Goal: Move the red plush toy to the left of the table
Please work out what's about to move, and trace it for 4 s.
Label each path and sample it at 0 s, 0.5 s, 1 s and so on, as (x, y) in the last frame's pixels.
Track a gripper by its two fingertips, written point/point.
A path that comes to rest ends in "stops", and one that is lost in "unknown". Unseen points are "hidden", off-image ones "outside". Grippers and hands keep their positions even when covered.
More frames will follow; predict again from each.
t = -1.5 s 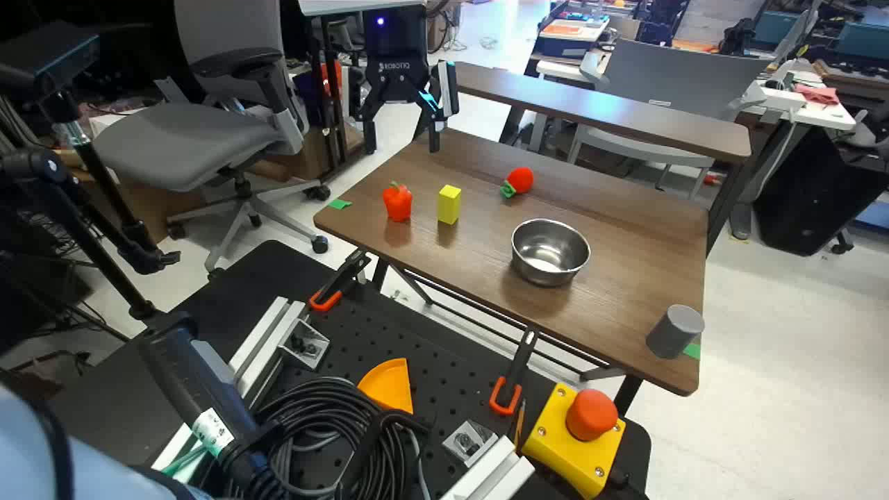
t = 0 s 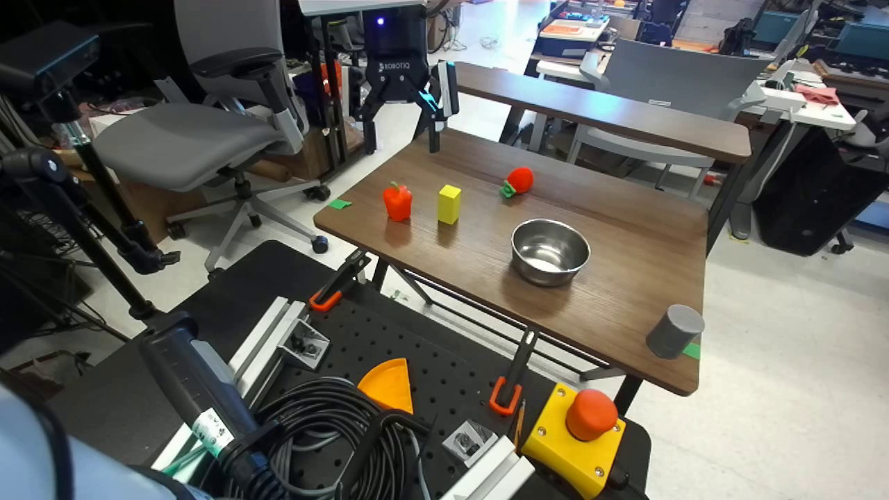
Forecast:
red plush toy: (518, 182) (518, 182) (518, 182) (518, 182) (518, 182) (516, 180) (486, 155) (457, 137) (430, 150)
gripper: (434, 151)/(376, 150) (436, 151)/(381, 145) (478, 133)/(433, 118) (529, 137)/(493, 120) (540, 164)/(510, 148) (529, 186)/(507, 175) (516, 176)/(510, 172) (454, 139)/(449, 137) (426, 162)/(421, 160)

